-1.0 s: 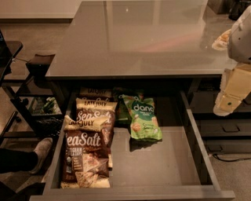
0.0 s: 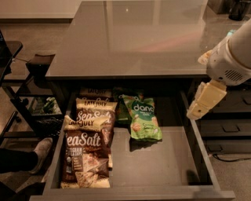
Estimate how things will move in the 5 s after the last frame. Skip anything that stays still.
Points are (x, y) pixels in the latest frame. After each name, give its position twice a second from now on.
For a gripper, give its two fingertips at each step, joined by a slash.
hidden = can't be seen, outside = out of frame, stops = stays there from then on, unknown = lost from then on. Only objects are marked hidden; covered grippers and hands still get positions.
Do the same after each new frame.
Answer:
robot gripper: (191, 117)/(199, 61) (182, 121)/(194, 70) (174, 126)/(190, 79) (166, 131)/(185, 88) (160, 136)/(180, 96) (148, 140)/(171, 107) (138, 139)/(161, 114) (131, 136)/(155, 117) (128, 133)/(153, 119) (127, 133)/(151, 119) (127, 133)/(150, 119)

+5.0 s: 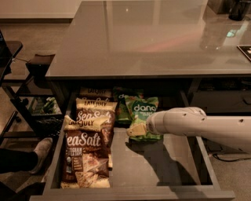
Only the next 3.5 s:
green Dang chip bag: (144, 119) (142, 117) (138, 116) (151, 110) (164, 103) (175, 105) (179, 111) (181, 117)
robot gripper: (127, 133)/(150, 119) (130, 128)/(142, 121) (128, 126)/(137, 121) (145, 116)/(154, 109) (162, 106)/(171, 97) (173, 98)/(176, 92) (179, 103)/(180, 97) (182, 110)/(182, 103)

